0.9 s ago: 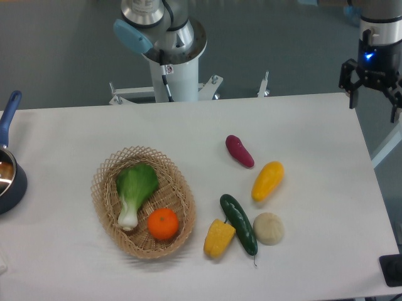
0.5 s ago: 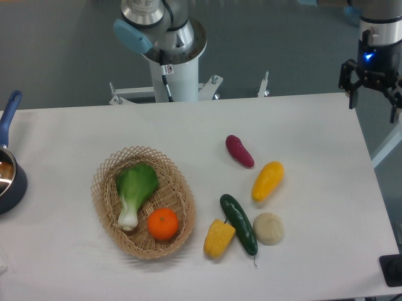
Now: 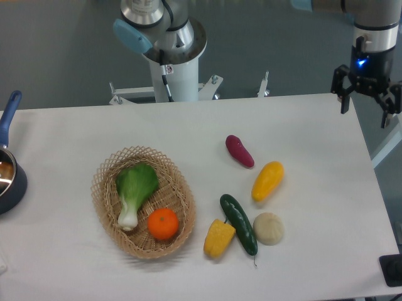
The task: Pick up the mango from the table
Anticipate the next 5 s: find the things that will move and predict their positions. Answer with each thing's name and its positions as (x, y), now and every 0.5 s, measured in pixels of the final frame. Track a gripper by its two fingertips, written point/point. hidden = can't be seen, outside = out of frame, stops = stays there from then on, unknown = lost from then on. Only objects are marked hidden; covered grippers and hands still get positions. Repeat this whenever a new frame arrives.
yellow mango: (268, 181) (268, 181) (268, 181) (268, 181) (268, 181) (268, 181) (268, 181) (267, 181) (266, 181) (275, 183) (292, 180)
gripper: (383, 125)/(346, 112) (360, 136)/(322, 125) (335, 146)/(298, 135) (315, 160)/(281, 148) (295, 175)/(264, 160) (287, 182)/(258, 165) (280, 186)/(252, 169) (278, 187)/(251, 170) (272, 184)/(257, 175) (276, 179)/(273, 178) (293, 183)/(289, 181)

